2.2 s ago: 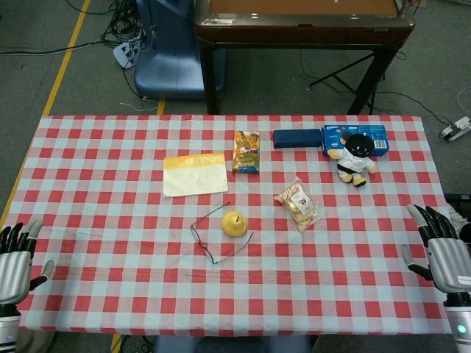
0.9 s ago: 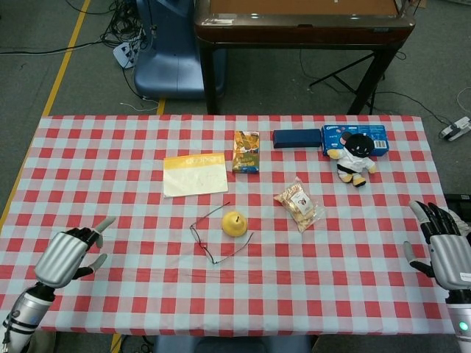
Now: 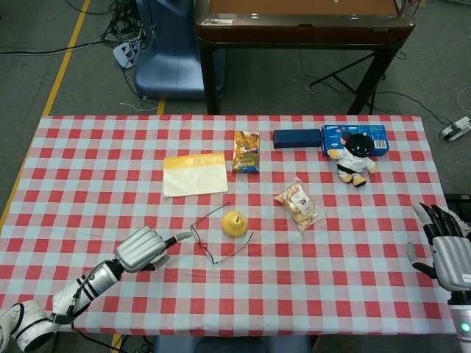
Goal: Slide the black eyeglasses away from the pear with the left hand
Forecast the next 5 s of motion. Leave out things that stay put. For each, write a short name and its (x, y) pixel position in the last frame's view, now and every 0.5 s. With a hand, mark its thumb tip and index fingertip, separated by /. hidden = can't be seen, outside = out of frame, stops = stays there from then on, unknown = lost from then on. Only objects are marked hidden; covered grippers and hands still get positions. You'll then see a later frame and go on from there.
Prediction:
black eyeglasses: (216, 236) (216, 236) (216, 236) (213, 237) (198, 241) (190, 245) stops
left robot hand: (168, 256)/(191, 234) (174, 254)/(197, 232) (183, 253)/(206, 233) (177, 255)/(200, 234) (163, 258)/(184, 235) (156, 258)/(177, 233) (153, 262)/(176, 236) (147, 274)/(171, 247) (165, 296)/(192, 274) (177, 296)/(206, 277) (185, 293)/(213, 272)
right robot hand: (409, 244)/(414, 204) (411, 244)/(416, 204) (413, 244)/(419, 205) (414, 245)/(421, 205) (412, 244)/(419, 204) (412, 243)/(418, 203) (412, 244)/(418, 203) (411, 241)/(416, 202) (419, 230)/(427, 189) (420, 230)/(428, 189) (422, 232)/(430, 192)

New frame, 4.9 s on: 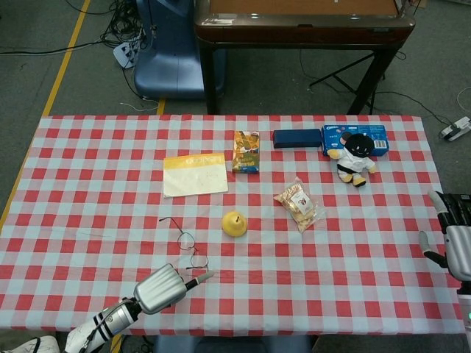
left robot hand: (185, 293)/(213, 273) (184, 290)/(212, 269) (183, 285)/(210, 263) (181, 278)/(207, 255) (178, 274)/(203, 251) (176, 275)/(200, 252) (173, 275)/(197, 251) (173, 273)/(196, 250) (168, 268)/(189, 243) (159, 255)/(177, 227) (160, 247)/(175, 219)

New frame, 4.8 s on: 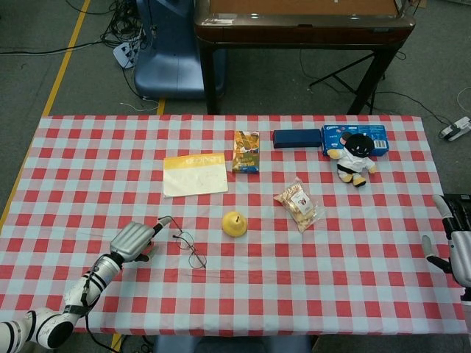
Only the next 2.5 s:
black eyeglasses: (185, 243) (190, 248) (188, 252) (187, 257) stops
left robot hand: (156, 247)/(171, 218) (166, 248)/(183, 220) (170, 270)/(190, 243) (170, 276)/(189, 249) (164, 265)/(183, 237) (124, 247)/(133, 212)

